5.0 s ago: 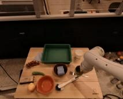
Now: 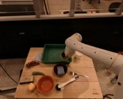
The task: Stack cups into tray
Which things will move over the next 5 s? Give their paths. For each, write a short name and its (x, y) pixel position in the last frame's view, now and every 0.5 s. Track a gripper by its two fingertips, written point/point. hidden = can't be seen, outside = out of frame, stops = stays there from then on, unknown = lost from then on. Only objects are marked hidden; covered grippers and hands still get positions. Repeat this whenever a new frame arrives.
small green cup: (65, 56) (65, 56) (65, 55) (64, 55) (64, 55) (64, 54) (64, 54) (64, 54) (64, 53) (62, 51) (60, 51)
robot's right gripper: (68, 58)/(67, 58) (68, 57)/(67, 58) (68, 57)/(67, 57) (68, 57)/(67, 57) (68, 57)/(67, 57) (67, 57)/(67, 57) (68, 57)/(67, 57) (68, 58)/(68, 58) (67, 55)/(67, 55) (65, 53)/(64, 53) (63, 53)/(63, 53)

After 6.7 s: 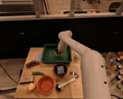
robot's right gripper: (63, 55)/(57, 55) (63, 55)/(57, 55) (63, 55)/(58, 55) (63, 53)/(57, 53) (66, 49)/(55, 50) (67, 47)/(55, 48) stops

